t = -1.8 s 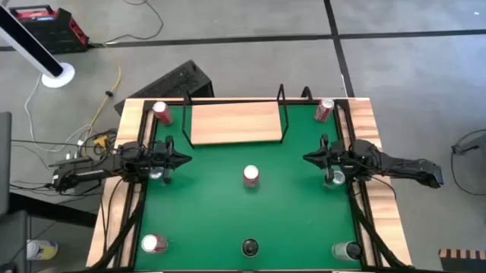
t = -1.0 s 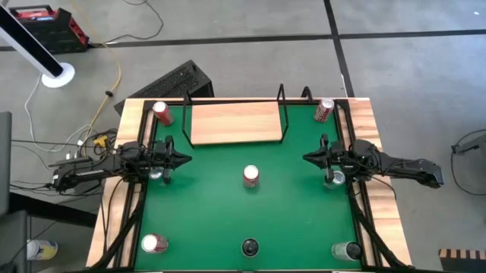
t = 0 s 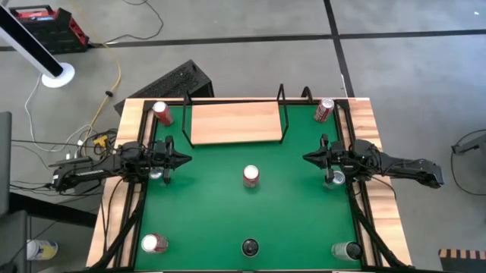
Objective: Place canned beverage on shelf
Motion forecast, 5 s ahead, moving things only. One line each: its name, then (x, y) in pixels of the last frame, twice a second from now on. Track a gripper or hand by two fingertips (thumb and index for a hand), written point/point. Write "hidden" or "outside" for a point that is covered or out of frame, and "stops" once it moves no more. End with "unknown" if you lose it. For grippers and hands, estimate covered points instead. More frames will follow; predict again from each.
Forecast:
robot's left gripper: (192, 159)/(192, 159) (192, 159)/(192, 159) (192, 159)/(192, 159) (192, 159)/(192, 159) (192, 159)/(192, 159) (192, 159)/(192, 159) (192, 159)/(192, 159) (192, 158)/(192, 158) (190, 146)/(190, 146) (187, 139)/(187, 139) (185, 136)/(185, 136)

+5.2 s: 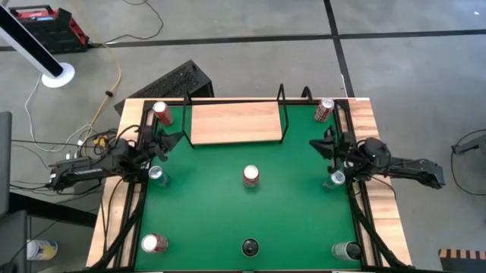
robot's left gripper: (184, 133)/(184, 133) (196, 130)/(196, 130) (208, 127)/(208, 127) (221, 139)/(221, 139) (223, 142)/(223, 142) (223, 136)/(223, 145) (235, 137)/(235, 153) (259, 150)/(257, 168) (262, 165)/(258, 182) (258, 167)/(253, 184) (254, 164)/(250, 181)
robot's right gripper: (310, 140)/(310, 139) (298, 125)/(299, 123) (266, 134)/(266, 132) (242, 158)/(241, 156) (242, 165)/(242, 163) (247, 168)/(248, 157) (268, 175)/(271, 162) (296, 175)/(297, 161) (302, 169)/(303, 154) (301, 165)/(301, 151) (300, 164)/(301, 149)

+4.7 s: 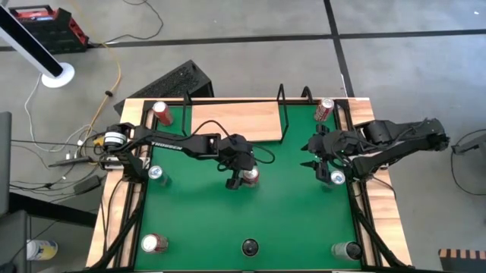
red soda can: (251, 177) (250, 177) (250, 177) (248, 184) (246, 192) (239, 196) (235, 192) (233, 188) stops
robot's left gripper: (257, 165)/(253, 182) (254, 166)/(250, 183) (255, 170)/(255, 186) (254, 168)/(254, 182) (259, 182)/(248, 194) (249, 194)/(236, 203) (245, 191)/(232, 201) (245, 185)/(230, 198) (238, 177)/(226, 192) (232, 173)/(237, 189) (228, 172)/(240, 182)
robot's right gripper: (300, 164)/(301, 150) (301, 164)/(301, 149) (301, 164)/(301, 149) (303, 164)/(303, 149) (299, 164)/(299, 150) (292, 163)/(293, 149) (288, 164)/(288, 150) (288, 163)/(289, 149) (288, 161)/(289, 147) (292, 161)/(292, 147) (293, 162)/(291, 147)

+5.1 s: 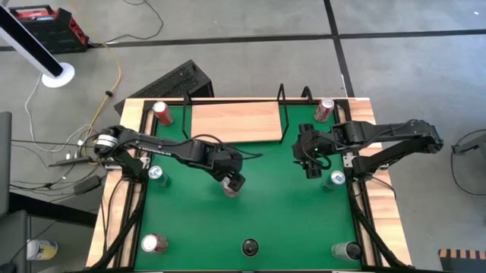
red soda can: (230, 187) (231, 187) (232, 187) (231, 186) (221, 185) (218, 184) stops
robot's left gripper: (227, 173)/(239, 182) (227, 178)/(240, 188) (234, 178)/(239, 192) (236, 182)/(225, 193) (223, 182)/(209, 187) (222, 183)/(206, 188) (223, 185)/(206, 191) (221, 181)/(205, 188) (224, 174)/(210, 185) (211, 164)/(211, 181) (209, 161)/(222, 172)
robot's right gripper: (294, 162)/(292, 148) (297, 165)/(295, 150) (307, 161)/(307, 146) (311, 151)/(312, 138) (289, 142)/(291, 129) (281, 145)/(283, 133) (281, 145)/(284, 133) (281, 146)/(284, 133) (281, 145)/(284, 133) (281, 147)/(283, 134) (284, 158)/(284, 143)

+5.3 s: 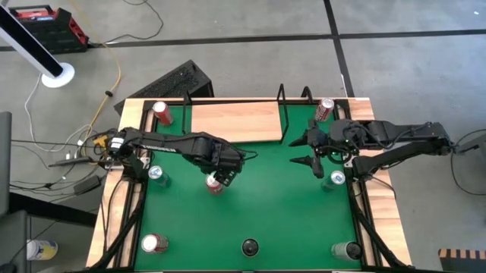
red soda can: (214, 184) (214, 184) (216, 186) (218, 171) (216, 135) (209, 105) (205, 103) (203, 104) stops
human hand: outside outside outside outside outside (179, 259)/(169, 249) (181, 259)/(171, 248) (184, 258)/(175, 246) (186, 257)/(177, 244) (188, 257)/(178, 240) (193, 259)/(183, 241)
robot's left gripper: (206, 165)/(220, 175) (208, 172)/(221, 182) (211, 179)/(224, 188) (212, 180)/(223, 189) (217, 120)/(222, 132) (208, 90)/(210, 102) (207, 94)/(208, 106) (205, 96)/(206, 108) (206, 99)/(206, 111) stops
robot's right gripper: (289, 160)/(289, 145) (290, 159)/(290, 145) (290, 159)/(290, 145) (290, 156)/(290, 141) (283, 145)/(285, 132) (267, 127)/(273, 117) (262, 128)/(268, 117) stops

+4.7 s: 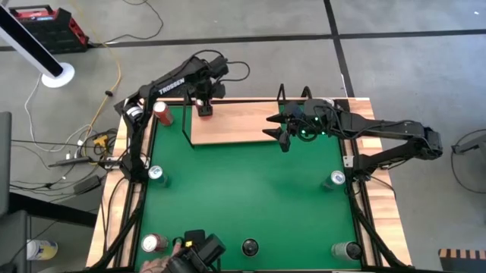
robot's left gripper: (206, 98)/(207, 113) (212, 95)/(213, 111) (229, 99)/(231, 114) (228, 116)/(230, 133) (209, 125)/(211, 148) (186, 144)/(189, 161) (152, 145)/(163, 159) (161, 147)/(172, 161) (162, 149)/(173, 163) (153, 152)/(165, 164) (190, 150)/(196, 166)
robot's right gripper: (262, 130)/(266, 119) (262, 130)/(266, 119) (281, 129)/(284, 118) (289, 143)/(291, 130) (283, 169)/(281, 155) (264, 180)/(266, 168) (247, 180)/(252, 169) (255, 172)/(258, 159) (266, 172)/(268, 159) (265, 171)/(267, 158) (267, 182)/(269, 168)

